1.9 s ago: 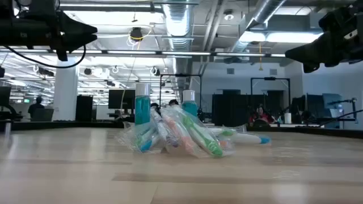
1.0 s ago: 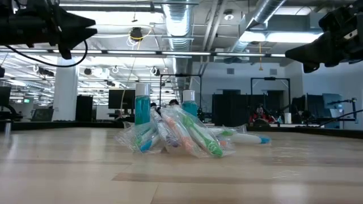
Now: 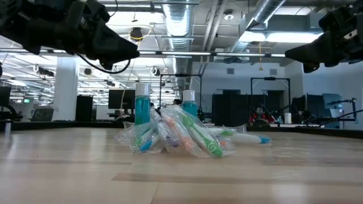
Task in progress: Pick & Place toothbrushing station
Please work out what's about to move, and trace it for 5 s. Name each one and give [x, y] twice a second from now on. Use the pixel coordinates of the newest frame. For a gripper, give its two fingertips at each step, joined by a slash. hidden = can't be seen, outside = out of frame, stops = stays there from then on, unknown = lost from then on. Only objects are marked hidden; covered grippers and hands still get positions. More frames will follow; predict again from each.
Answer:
robot's left gripper: [141, 55]/[139, 49] [144, 64]/[139, 58] [145, 74]/[139, 69] [153, 81]/[147, 76] [153, 82]/[147, 76] [153, 85]/[144, 78] [152, 89]/[143, 83] [152, 90]/[143, 84] [158, 104]/[150, 99] [160, 95]/[153, 89] [160, 95]/[152, 90]

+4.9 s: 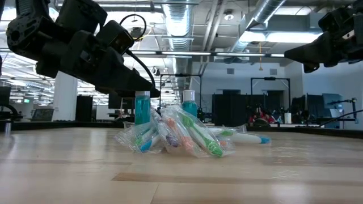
blue mouthwash bottle: [142, 110] [142, 110] [143, 104] [145, 95] [159, 68] [181, 32] [197, 36] [213, 42] stops
robot's left gripper: [160, 95]/[153, 90] [158, 94]/[153, 91] [157, 94]/[154, 91] [161, 88]/[159, 85] [165, 57]/[164, 52] [190, 17]/[192, 10] [205, 25]/[207, 19] [219, 31]/[222, 25] [218, 32]/[222, 26] stops
robot's right gripper: [284, 56]/[284, 56] [284, 56]/[284, 56] [284, 56]/[284, 56] [284, 56]/[284, 56] [283, 56]/[283, 56] [283, 50]/[283, 50] [279, 33]/[279, 33] [256, 31]/[256, 31] [231, 31]/[229, 37] [223, 32]/[221, 41] [221, 32]/[220, 40]

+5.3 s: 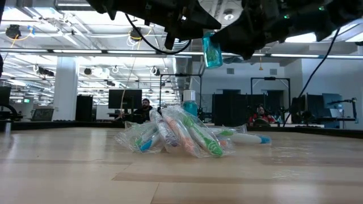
blue mouthwash bottle: [212, 44] [212, 44] [212, 44] [212, 43] [219, 39] [250, 20] [298, 11] [327, 2] hidden hidden hidden
robot's left gripper: [216, 33]/[220, 28] [216, 33]/[220, 28] [216, 34]/[220, 28] [216, 34]/[220, 29] [205, 21]/[209, 15] [191, 28]/[193, 21] [191, 23]/[193, 15] [192, 22]/[194, 14] stops
robot's right gripper: [211, 40]/[211, 47] [205, 37]/[205, 42] [205, 38]/[205, 42] [205, 38]/[205, 42] [208, 34]/[208, 38] [245, 12]/[240, 18] outside outside/[323, 4] outside outside outside

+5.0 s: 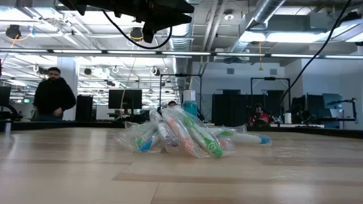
robot's left gripper: [192, 19]/[194, 11] [192, 19]/[194, 11] [192, 19]/[194, 11] [192, 19]/[194, 11] [192, 19]/[194, 11] [192, 19]/[194, 11] [192, 19]/[194, 11] [192, 19]/[194, 11] [190, 26]/[192, 19] [186, 34]/[188, 27] [182, 46]/[183, 40]
robot's right gripper: outside outside outside outside outside outside outside outside outside [303, 12]/[297, 22] [267, 37]/[266, 42]

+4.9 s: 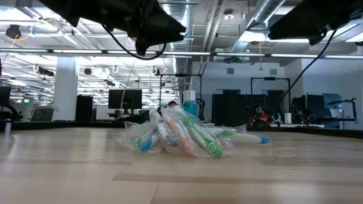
blue mouthwash bottle: [189, 113] [189, 113] [189, 113] [190, 113] [190, 112] [190, 112] [202, 97] [217, 77] [226, 64] [225, 65] [223, 66]
robot's left gripper: [184, 39]/[186, 32] [182, 78]/[184, 74] [184, 85]/[187, 82] [187, 94]/[191, 91] [194, 98]/[199, 95] [195, 99]/[198, 97] [197, 94]/[200, 92] [218, 63]/[222, 59] [224, 51]/[228, 47] [224, 51]/[228, 47] [222, 54]/[227, 49]
robot's right gripper: [271, 33]/[269, 38] [259, 46]/[259, 50] [261, 48]/[260, 52] [261, 48]/[259, 52] [260, 48]/[259, 52] [260, 48]/[259, 52] [260, 48]/[259, 52] [254, 51]/[254, 55] [243, 47]/[244, 52] [236, 49]/[237, 53] [226, 58]/[227, 61]

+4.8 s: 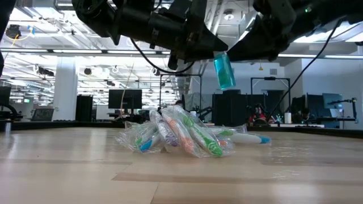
blue mouthwash bottle: [223, 66] [223, 67] [222, 67] [222, 67] [222, 65] [224, 61] [223, 60] [224, 60] [224, 61] [228, 57] [248, 30]
robot's left gripper: [223, 53]/[227, 49] [223, 54]/[227, 49] [223, 54]/[227, 49] [223, 54]/[227, 49] [222, 52]/[226, 48] [224, 48]/[228, 44] [223, 48]/[228, 43] [223, 48]/[228, 44] [223, 48]/[229, 42] [213, 21]/[217, 14] [205, 29]/[209, 23]
robot's right gripper: [228, 56]/[230, 59] [227, 59]/[228, 62] [228, 59]/[229, 62] [223, 54]/[227, 59] [221, 52]/[224, 57] [218, 53]/[222, 58] [218, 54]/[220, 57] [219, 54]/[220, 57] [220, 52]/[221, 54] [222, 52]/[223, 55] [243, 15]/[241, 20]

